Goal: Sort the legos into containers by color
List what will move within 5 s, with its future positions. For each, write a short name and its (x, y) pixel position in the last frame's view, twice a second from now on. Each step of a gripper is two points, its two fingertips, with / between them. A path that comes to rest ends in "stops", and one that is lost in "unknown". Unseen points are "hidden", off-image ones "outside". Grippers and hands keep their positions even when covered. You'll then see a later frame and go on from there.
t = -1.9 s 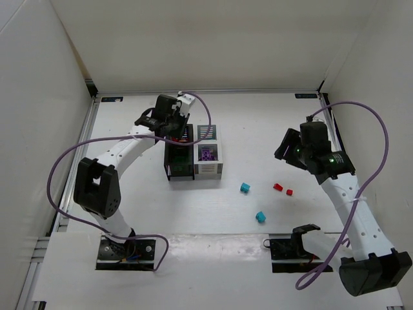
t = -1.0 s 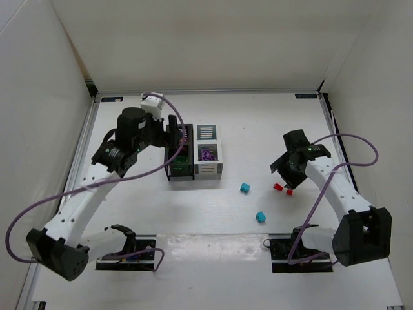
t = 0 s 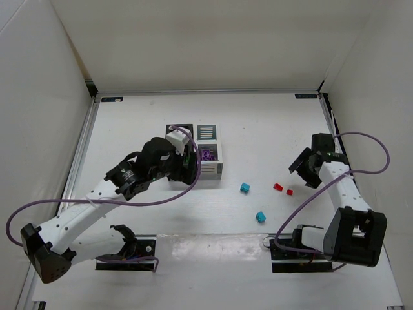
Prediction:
small red lego: (290, 192) (290, 192) (290, 192) (290, 192) (290, 193) (292, 187) hidden hidden hidden (183, 138) (183, 138)
robot's left gripper: (179, 162)/(199, 172) (178, 166)/(198, 175) (175, 170)/(195, 178) (174, 170)/(194, 178) (174, 171)/(194, 179) (173, 172)/(194, 179) (154, 184)/(176, 184) (136, 209)/(158, 202) (134, 213)/(156, 206) (134, 213)/(156, 207) (141, 207)/(164, 203)
robot's right gripper: (292, 173)/(306, 183) (293, 187)/(304, 194) (287, 188)/(297, 192) (289, 191)/(295, 193) (287, 193)/(294, 195) (289, 192)/(293, 194) (252, 140)/(257, 140) (179, 129)/(183, 129) (170, 129)/(174, 129) (171, 130)/(181, 130) (257, 137)/(269, 140)

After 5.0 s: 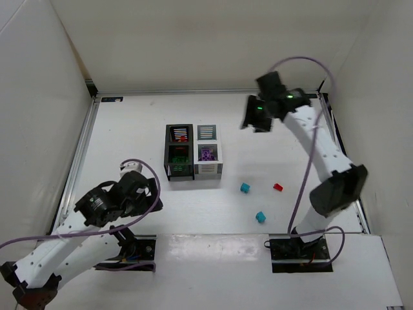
robot's left gripper: (139, 208)/(161, 204) (160, 187)/(183, 186) (160, 186)/(182, 185) (159, 186)/(182, 185) (161, 187)/(184, 186) (163, 187)/(185, 185) (164, 187)/(186, 186) stops
robot's right gripper: (241, 129)/(252, 131) (281, 176)/(292, 180) (275, 183)/(286, 185) (274, 182)/(285, 185) (266, 180)/(276, 183) (276, 174)/(287, 178) (275, 176)/(286, 178) (277, 187)/(289, 188) (271, 184)/(282, 187) (258, 173)/(267, 178) (272, 169)/(282, 174)

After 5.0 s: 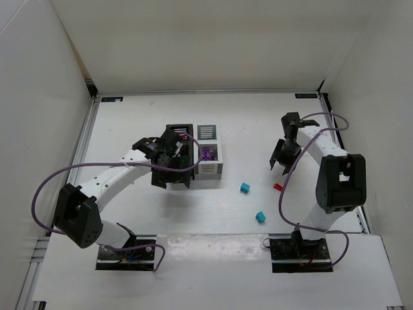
robot's left gripper: (167, 187)/(188, 186) (174, 174)/(195, 175) (180, 156)/(201, 158) stops
robot's right gripper: (272, 169)/(282, 174) (272, 176)/(283, 178) (272, 173)/(285, 175) (272, 181)/(284, 180) (273, 183)/(286, 183) (274, 182)/(286, 183) (276, 177)/(287, 177) (275, 182)/(286, 182) (274, 188)/(285, 186) (277, 189)/(284, 188) (277, 189)/(284, 188)

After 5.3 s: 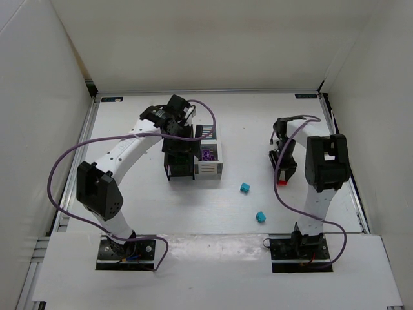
long red lego: (282, 183) (266, 158) (240, 135) (205, 129) (178, 126) (176, 129) hidden hidden hidden hidden hidden
robot's left gripper: (178, 155)/(199, 157) (177, 154)/(198, 156) (154, 155)/(176, 152) (137, 164)/(160, 157) (132, 166)/(154, 158) (130, 167)/(152, 159) (133, 166)/(156, 159) (193, 158)/(213, 169) (229, 176)/(245, 190) (236, 181)/(252, 193) (236, 184)/(249, 192)
robot's right gripper: (278, 183)/(285, 182) (274, 164)/(281, 163) (235, 133)/(241, 130) (195, 125)/(201, 123) (173, 125)/(179, 123) (172, 131)/(179, 128) (182, 134)/(194, 128) (264, 146)/(284, 148) (296, 152)/(316, 160) stops

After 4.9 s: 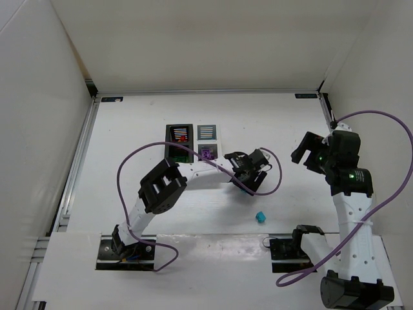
teal lego: (245, 188) hidden hidden hidden hidden hidden (204, 139) stops
teal lego: (261, 217) (261, 217) (261, 217) (261, 217) (261, 217) (261, 217) (261, 217) (260, 217) (259, 218) (255, 217) (246, 206)
robot's left gripper: (237, 183)/(251, 192) (239, 185)/(250, 191) (237, 179)/(244, 184) (211, 125)/(220, 128) (199, 128)/(211, 131) (190, 129)/(210, 133) (171, 163)/(196, 167) (158, 169)/(183, 170) (155, 169)/(180, 171) (150, 171)/(175, 172) (147, 176)/(172, 176)
robot's right gripper: (293, 154)/(314, 162) (292, 156)/(313, 163) (290, 157)/(312, 164) (288, 157)/(309, 164) (288, 159)/(309, 167) (268, 176)/(288, 181) (250, 211)/(271, 213) (245, 208)/(263, 211) (246, 211)/(260, 214) (251, 218)/(257, 220) (245, 207)/(250, 208)

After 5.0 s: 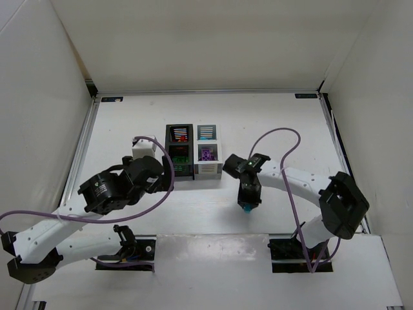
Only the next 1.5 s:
teal lego: (247, 207) (222, 151) (209, 132) (210, 124)
robot's left gripper: (147, 176)/(172, 176) (142, 198)/(166, 195) (143, 189)/(165, 183) (133, 167)/(155, 159)
robot's right gripper: (245, 207)/(250, 208) (218, 148)/(223, 149) (206, 130)/(211, 129) (203, 124)/(214, 124)

